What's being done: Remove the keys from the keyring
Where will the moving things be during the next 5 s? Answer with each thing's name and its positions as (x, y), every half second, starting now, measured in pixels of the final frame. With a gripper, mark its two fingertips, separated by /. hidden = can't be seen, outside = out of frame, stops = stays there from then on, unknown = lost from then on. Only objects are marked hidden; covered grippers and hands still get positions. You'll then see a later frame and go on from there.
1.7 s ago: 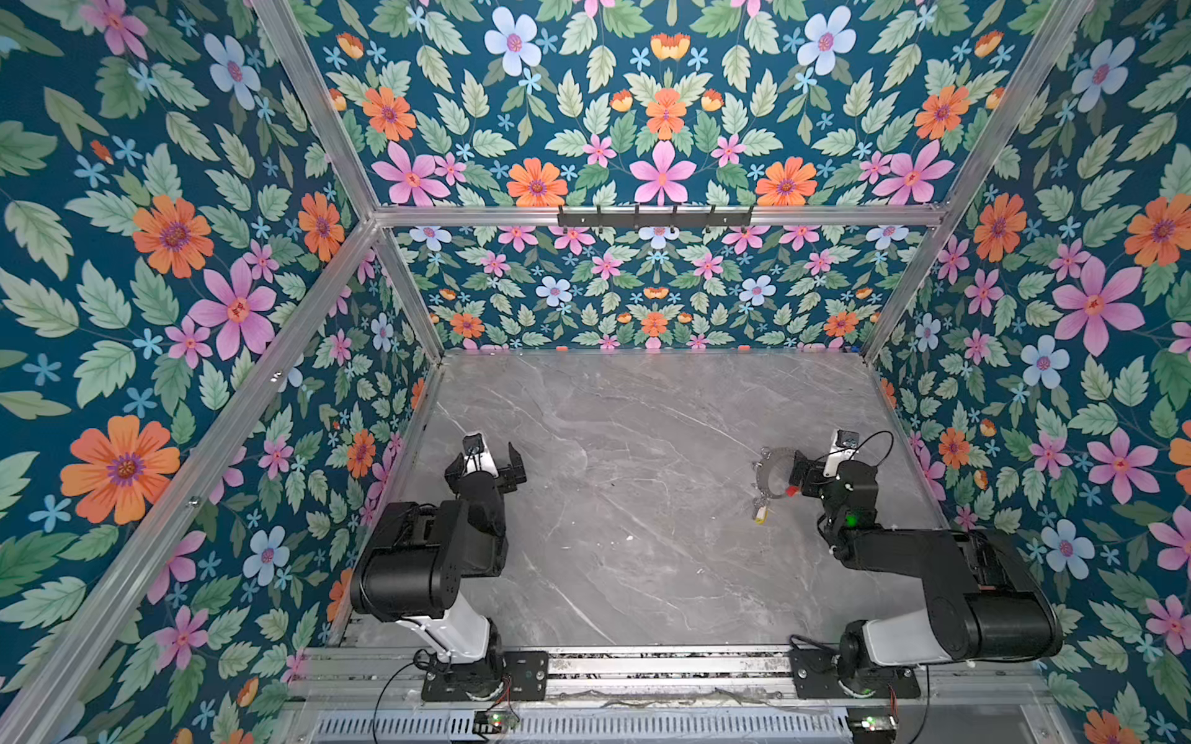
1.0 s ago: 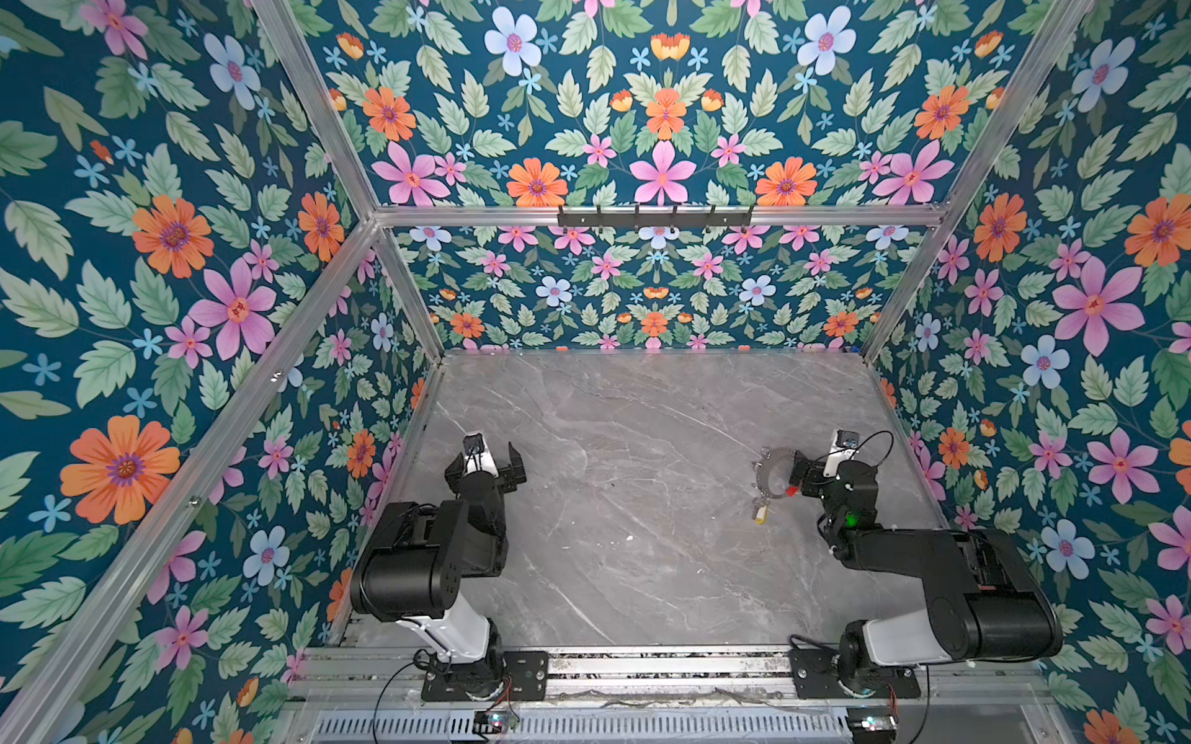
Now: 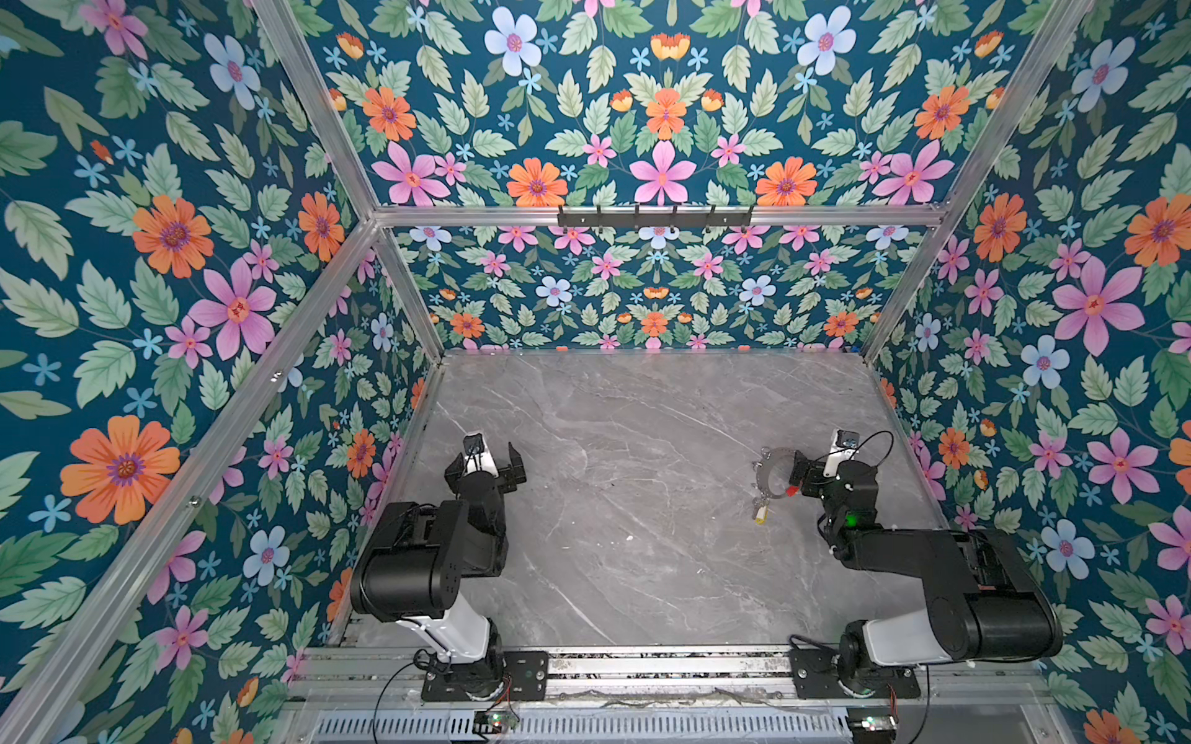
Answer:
metal keyring with colored keys: (776, 478) (776, 478) (776, 478) (776, 478) (776, 478) (776, 478) (776, 478) (776, 478) (774, 478) (762, 477) (717, 489)
robot's left gripper: (460, 454)/(505, 445) (443, 432)/(489, 415) (450, 449)/(480, 416) (530, 463)/(550, 447) (559, 494)/(585, 483) (566, 499)/(591, 488) (567, 496)/(592, 485) (566, 496)/(591, 485) (567, 496)/(592, 484) (569, 489)/(595, 480) (569, 472)/(593, 467)
robot's right gripper: (799, 454)/(844, 461) (823, 424)/(869, 443) (801, 440)/(832, 464) (765, 468)/(790, 479) (764, 482)/(782, 489) (759, 487)/(771, 492) (762, 490)/(771, 494) (765, 493)/(770, 495) (768, 494)/(768, 494) (758, 487)/(759, 488) (725, 476)/(726, 476)

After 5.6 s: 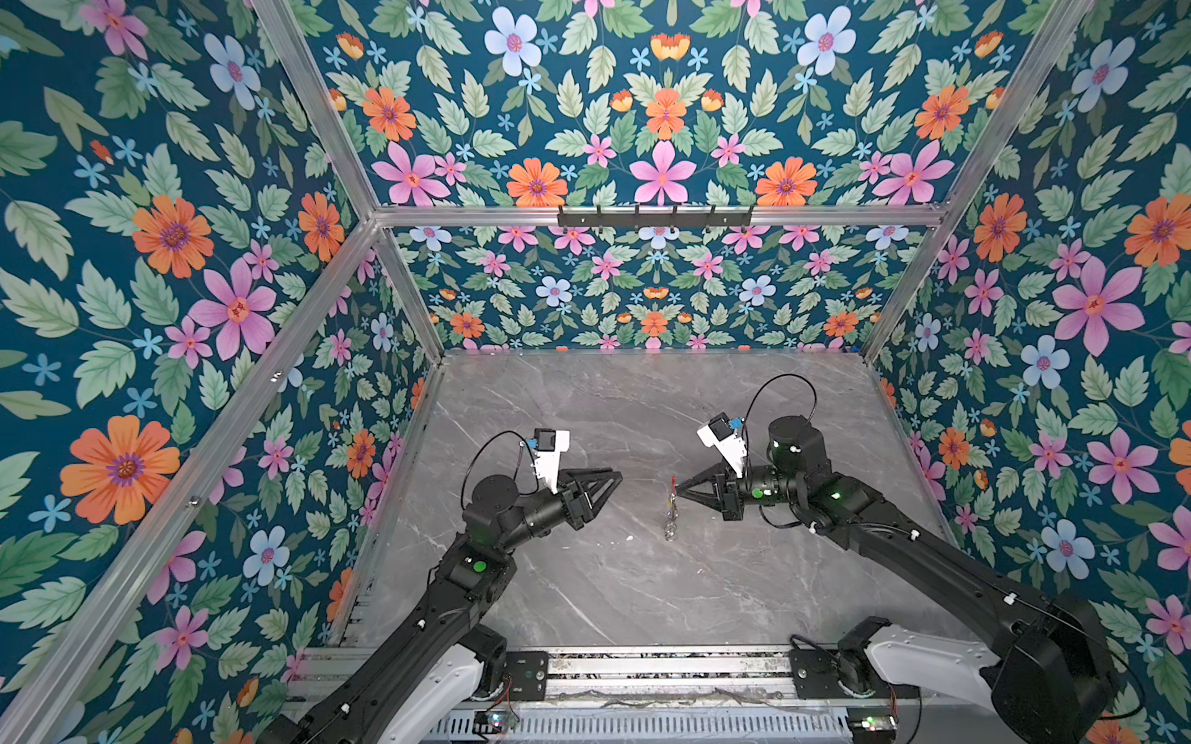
metal keyring with colored keys: (670, 511) (663, 516) (658, 520) (661, 527) (654, 528) (651, 526) (647, 527) (644, 517) stops
robot's left gripper: (612, 471)/(621, 476) (642, 487)/(644, 492) (650, 495)/(651, 499) (646, 490)/(648, 500) (648, 495)/(649, 499) (649, 496)/(650, 499) (646, 495)/(646, 495) (635, 486)/(635, 486) stops
robot's right gripper: (677, 490)/(678, 490) (661, 497)/(661, 496) (659, 492)/(659, 491) (659, 498)/(659, 498) (656, 498)/(656, 498) (654, 497)/(654, 497) (651, 495)/(650, 493) (664, 481)/(667, 464) (657, 486)/(660, 472) (642, 488)/(644, 479) (642, 481)/(642, 479)

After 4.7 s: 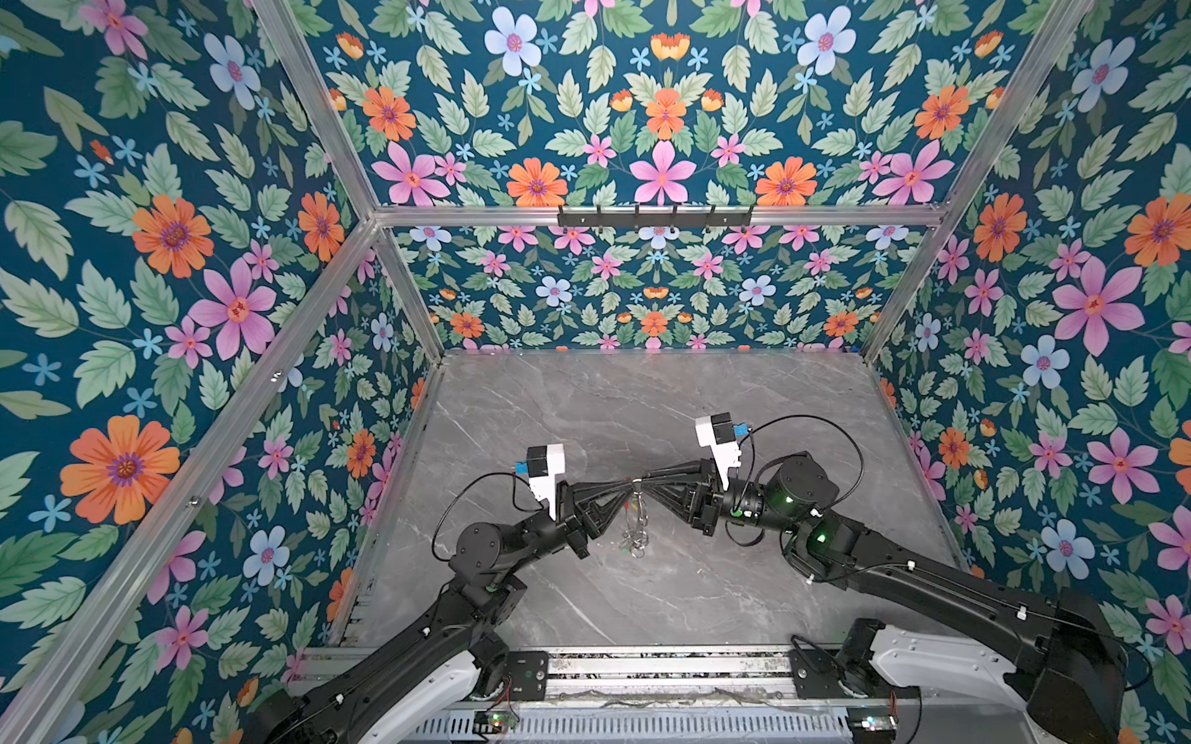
metal keyring with colored keys: (638, 515) (636, 510) (650, 516) (668, 520) (663, 527) (663, 527) (660, 521) (652, 516) (646, 512) stops
robot's left gripper: (632, 484)/(632, 484) (632, 479)/(632, 479) (636, 472)/(640, 488) (655, 487)/(658, 497) (661, 498)/(662, 503) (661, 502)/(661, 502) (650, 488)/(650, 488) (642, 476)/(642, 476) stops
robot's right gripper: (642, 483)/(644, 476) (642, 480)/(643, 479) (664, 479)/(664, 478) (673, 498)/(673, 497) (669, 498)/(669, 497) (667, 497)/(667, 496) (673, 487)/(676, 468) (652, 478)/(654, 465) stops

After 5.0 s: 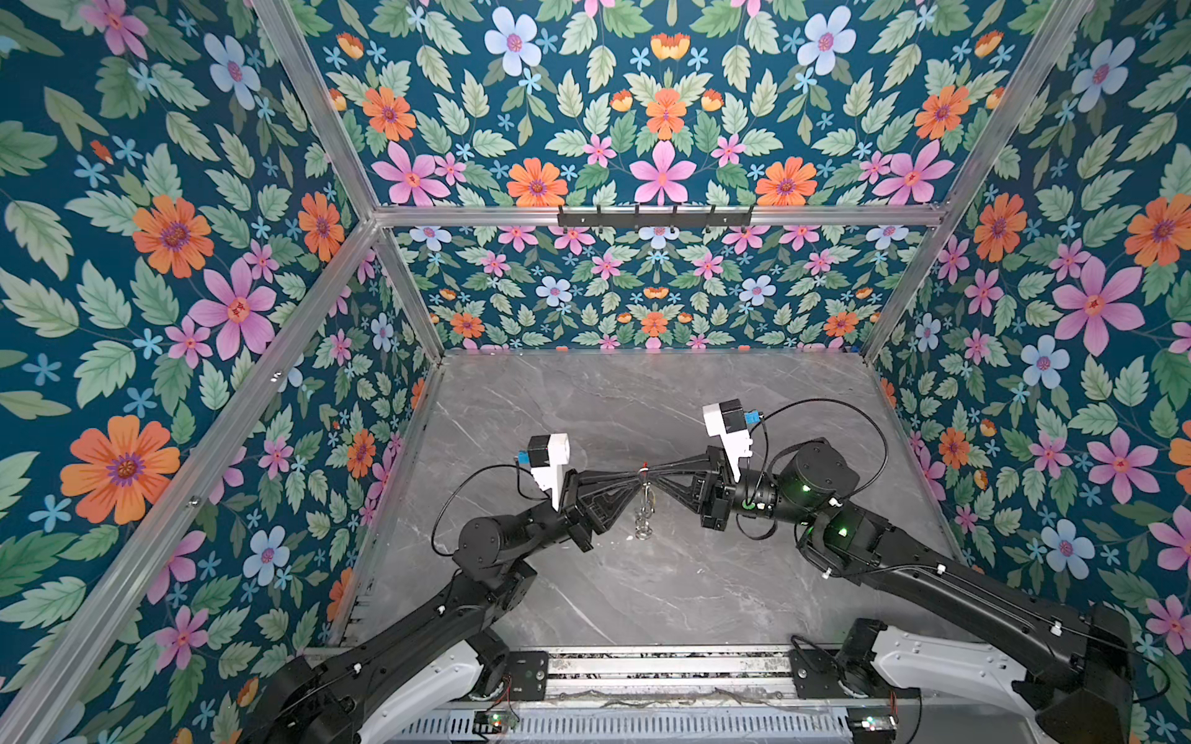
metal keyring with colored keys: (644, 506) (651, 511) (659, 527) (660, 540) (662, 546) (660, 540) (657, 523) (654, 506) (651, 504) (655, 505) (660, 514)
robot's left gripper: (638, 474)/(639, 479) (631, 472)/(632, 491) (643, 480)/(648, 499) (655, 501)/(656, 508) (657, 507)/(658, 511) (657, 507)/(657, 508) (651, 491)/(651, 491) (649, 474)/(649, 474) (647, 472)/(647, 472) (647, 470)/(647, 471) (641, 468)/(641, 486)
robot's right gripper: (648, 473)/(648, 472) (655, 478)/(655, 478) (665, 502)/(665, 501) (663, 508)/(663, 507) (661, 506)/(661, 505) (661, 504)/(661, 503) (673, 485)/(677, 468) (662, 468)/(665, 456) (656, 470)/(657, 465) stops

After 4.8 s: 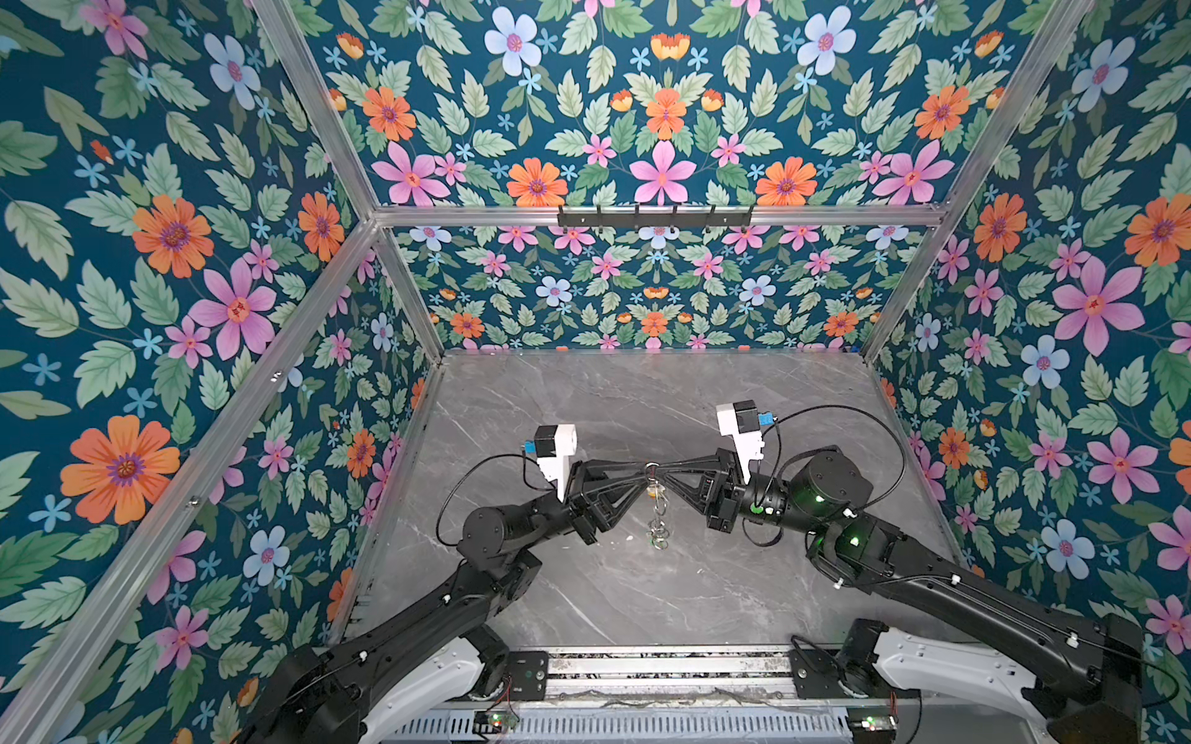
metal keyring with colored keys: (657, 510) (664, 521) (657, 534) (660, 535) (662, 535) (658, 528) (656, 518) (651, 513) (652, 515) (666, 525) (679, 534)
robot's left gripper: (646, 465)/(646, 478) (638, 476)/(640, 495) (655, 489)/(658, 501) (662, 500)/(663, 506) (662, 507)/(662, 507) (657, 497)/(657, 497) (652, 481)/(652, 481) (649, 480)/(649, 480) (649, 478)/(649, 478) (642, 472)/(643, 492) (651, 483)/(653, 495)
robot's right gripper: (656, 470)/(656, 469) (669, 480)/(669, 479) (670, 505)/(670, 504) (668, 506)/(668, 505) (666, 505)/(666, 504) (667, 498)/(672, 482) (664, 477)/(668, 463) (658, 475)/(659, 467) (656, 474)/(656, 473) (663, 478)/(664, 477) (671, 499)/(671, 498)

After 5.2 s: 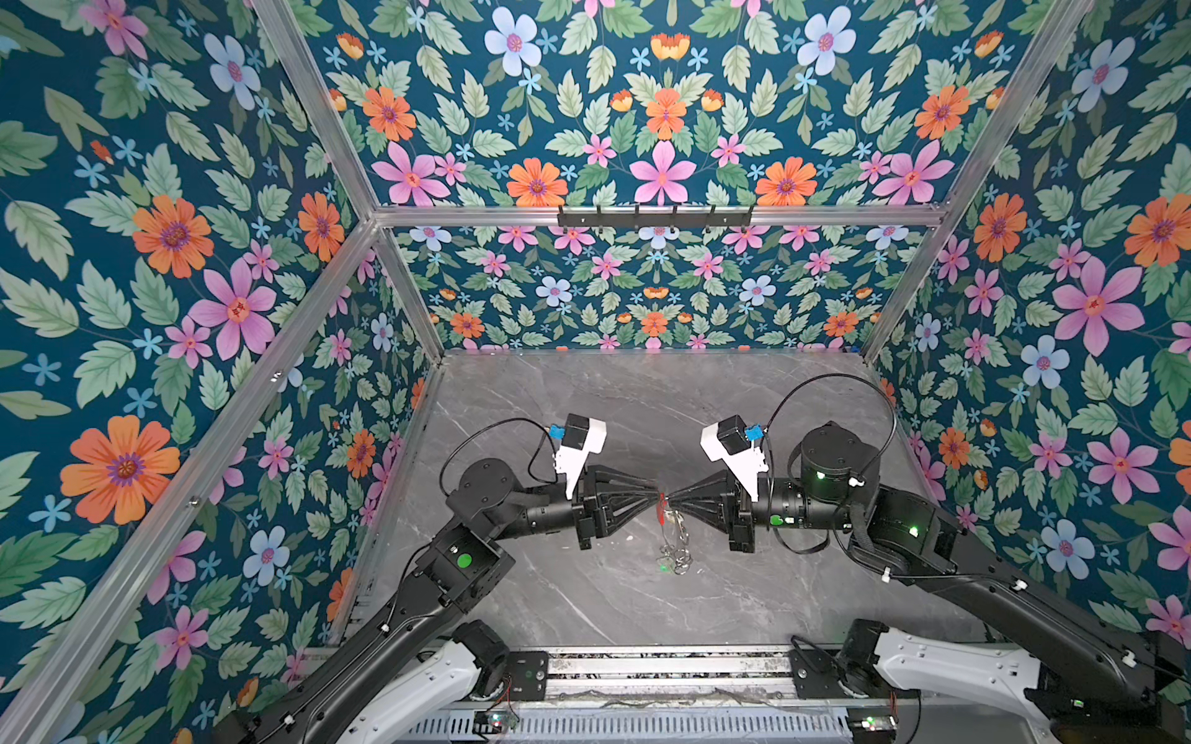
metal keyring with colored keys: (674, 536) (674, 536) (672, 532) (674, 534) (662, 504) (654, 490) (652, 489) (643, 487) (640, 487) (638, 490) (633, 504)
robot's left gripper: (656, 486)/(658, 495) (661, 498)/(662, 503) (663, 500)/(663, 503) (662, 502)/(662, 502) (650, 471)/(650, 471) (649, 457)/(649, 458) (651, 461)/(651, 461) (650, 457)/(650, 458) (648, 456)/(649, 456) (643, 449)/(643, 449) (642, 465)/(643, 465)
robot's right gripper: (670, 501)/(670, 500) (667, 500)/(667, 499) (666, 497)/(666, 497) (665, 499)/(668, 489) (680, 492)/(693, 470) (666, 496)/(682, 470) (659, 488)/(666, 477) (655, 483)/(657, 481) (657, 483)/(659, 482) (653, 480)/(654, 479) (645, 509)/(657, 487)

